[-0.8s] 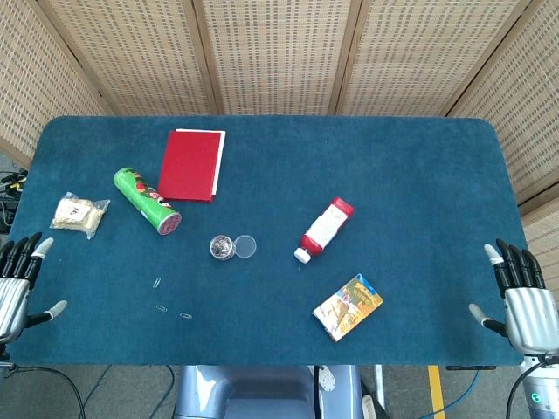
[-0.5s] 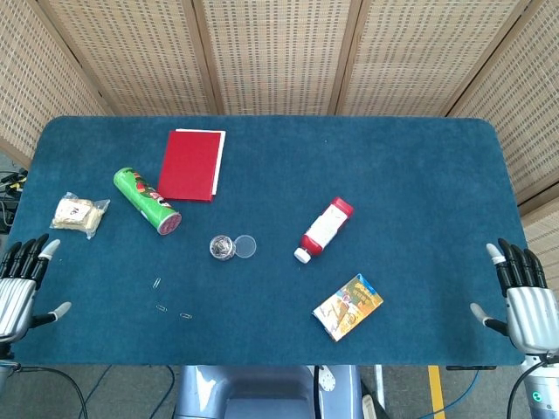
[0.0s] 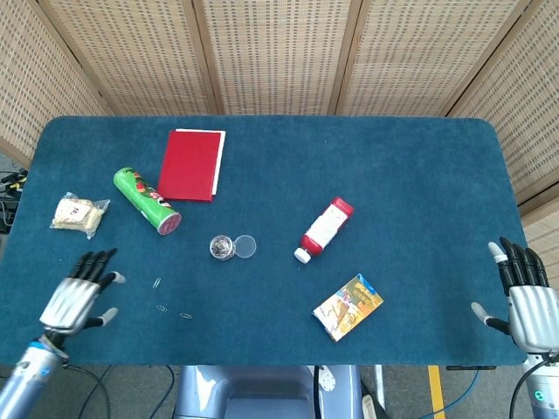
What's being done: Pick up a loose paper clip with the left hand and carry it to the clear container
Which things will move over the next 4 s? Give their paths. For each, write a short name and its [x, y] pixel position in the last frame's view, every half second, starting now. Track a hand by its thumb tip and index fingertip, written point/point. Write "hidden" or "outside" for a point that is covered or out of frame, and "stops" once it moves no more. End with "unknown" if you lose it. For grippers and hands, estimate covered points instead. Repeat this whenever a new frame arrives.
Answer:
silver paper clip: [162, 308] [162, 308] [162, 308] [162, 308] [162, 310] [161, 311] [159, 307] [172, 264] [202, 245]
left robot hand: [116, 310]/[123, 280] [149, 306]/[156, 292] [151, 309]/[158, 297] [153, 313]/[160, 302] [156, 314]/[161, 306] [158, 313]/[160, 308] [157, 308]/[158, 304] [170, 264]/[171, 261] [199, 244]/[201, 241]

